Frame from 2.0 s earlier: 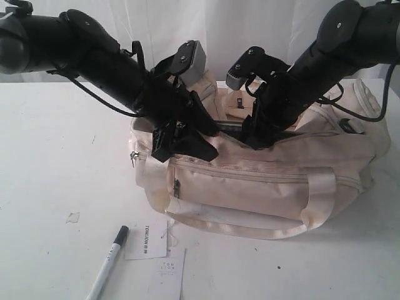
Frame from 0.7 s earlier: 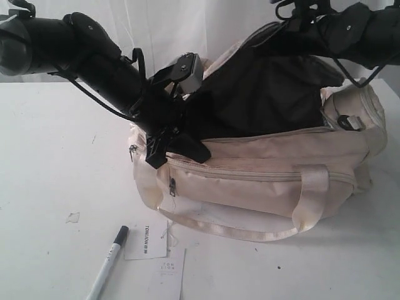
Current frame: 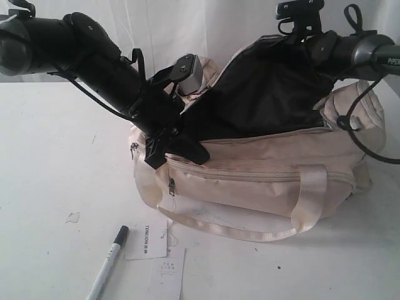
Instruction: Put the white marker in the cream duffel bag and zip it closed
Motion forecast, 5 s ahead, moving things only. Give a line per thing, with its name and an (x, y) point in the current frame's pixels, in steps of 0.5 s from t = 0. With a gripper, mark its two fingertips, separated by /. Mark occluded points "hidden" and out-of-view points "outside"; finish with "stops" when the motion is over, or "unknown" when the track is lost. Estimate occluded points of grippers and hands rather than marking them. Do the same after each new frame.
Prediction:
robot's left gripper: (206, 158)/(206, 161) (205, 162)/(205, 165) (204, 163)/(203, 175) (202, 131)/(212, 153) (207, 103)/(222, 120) (190, 67)/(191, 69) (110, 66)/(112, 68) (18, 168)/(21, 168) (74, 217)/(77, 217) (108, 250)/(111, 254) (102, 250)/(125, 267)
robot's right gripper: (284, 47)/(285, 47) (280, 57)/(281, 57) (269, 58)/(284, 56) (277, 70)/(293, 62) (283, 67)/(301, 61) (316, 53)/(328, 48) (349, 47)/(349, 47) outside outside (392, 152)/(392, 152) (393, 156)/(393, 156)

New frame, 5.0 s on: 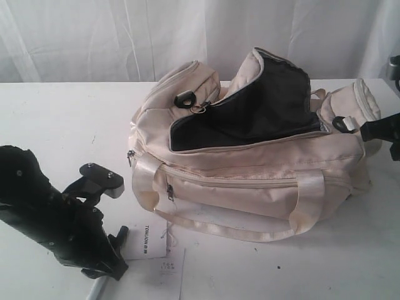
white marker: (107, 265) (104, 269) (177, 96) (265, 101) hidden hidden hidden hidden hidden hidden hidden
cream duffel bag: (256, 146) (256, 146) (256, 146) (256, 146) (256, 146) (258, 152) (259, 158) (260, 163) (257, 171) (256, 175) (256, 175)
robot's left gripper: (102, 250)/(125, 267) (102, 263)/(112, 270) (177, 86)/(188, 92) (266, 96)/(275, 103) (245, 51)/(267, 79) (245, 78)/(247, 81) (264, 69)/(265, 72) (219, 103)/(219, 106) (240, 111)/(241, 114) stops
robot's right gripper: (393, 156)/(393, 156) (393, 156)/(394, 156) (393, 156)/(393, 156) (385, 143)/(385, 143) (384, 143)/(384, 143) (382, 137)/(382, 137) (378, 116)/(378, 116) (326, 82)/(326, 82) (315, 71)/(325, 80) (300, 76)/(309, 85) (264, 93)/(273, 98)

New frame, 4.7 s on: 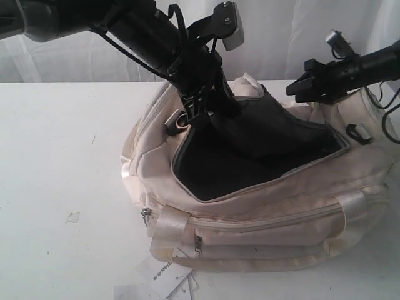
cream duffel bag: (256, 175) (256, 175) (256, 176) (256, 178) (254, 186) stops
robot's left gripper: (240, 110)/(241, 112) (240, 110)/(241, 113) (240, 110)/(241, 113) (238, 106)/(239, 109) (226, 144)/(225, 147) (224, 144)/(222, 147) (223, 144)/(222, 147) (223, 144)/(222, 147) (220, 141)/(219, 144) (229, 114)/(229, 117) (218, 105)/(218, 108)
robot's right gripper: (283, 92)/(292, 99) (268, 95)/(279, 99) (260, 100)/(265, 103) (282, 79)/(282, 79) (291, 57)/(291, 57) (250, 49)/(267, 60) (233, 93)/(253, 101) (225, 105)/(228, 107) (274, 65)/(275, 65) (298, 100)/(299, 100) (311, 136)/(313, 136)

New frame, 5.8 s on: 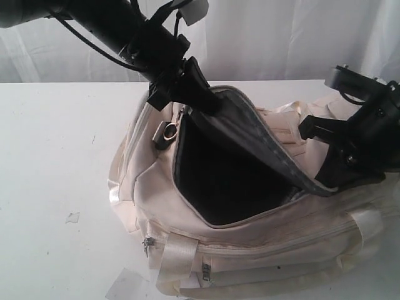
robot's left gripper: (218, 106)/(218, 108) (214, 94)/(220, 116) (156, 61)/(162, 94) (93, 44)/(94, 45) (124, 81)/(140, 76) (146, 108)/(164, 102) (145, 119)/(166, 115) (147, 124)/(169, 121) stops
robot's right gripper: (317, 192)/(319, 193) (305, 193)/(325, 199) (309, 179)/(328, 186) (306, 141)/(308, 142) (197, 134)/(197, 134) (170, 129)/(180, 120) (154, 159)/(165, 132) (177, 176)/(185, 149) (180, 158)/(180, 157) (178, 134)/(179, 134) (187, 143)/(187, 143)

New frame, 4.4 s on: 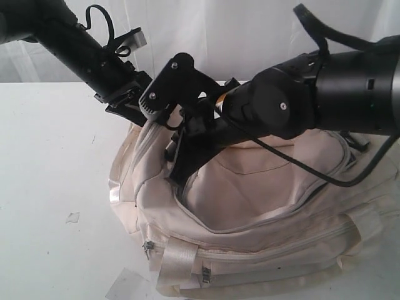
robot's right gripper: (178, 139)/(179, 139) (187, 143)/(187, 143) (177, 176)/(188, 151) (179, 164)/(186, 147) (175, 165)/(182, 149) (166, 169)/(173, 153) (171, 165)/(171, 164) (188, 168)/(188, 168) (184, 166)/(185, 165) (172, 189)/(172, 189) (156, 179)/(178, 170)

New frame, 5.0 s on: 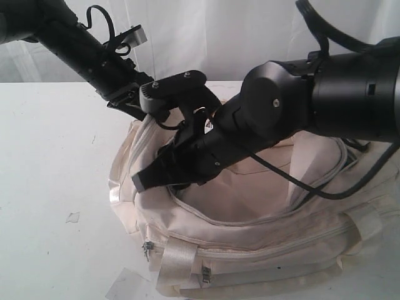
robot's left gripper: (148, 118)/(169, 117) (148, 118)/(169, 118) (148, 118)/(169, 118) (148, 118)/(169, 118) (148, 118)/(169, 118) (148, 87)/(170, 92) (129, 56)/(131, 56) (163, 83)/(181, 90) (179, 103)/(195, 117) (173, 120)/(176, 123) (180, 106)/(184, 108)
robot's right gripper: (156, 179)/(178, 170) (179, 162)/(207, 168) (168, 164)/(195, 173) (179, 169)/(180, 170) (181, 169)/(182, 169) (179, 151)/(180, 151) (183, 157)/(184, 157) (186, 161)/(187, 161) (186, 164)/(187, 164) (186, 160)/(187, 160) (179, 187)/(180, 187)

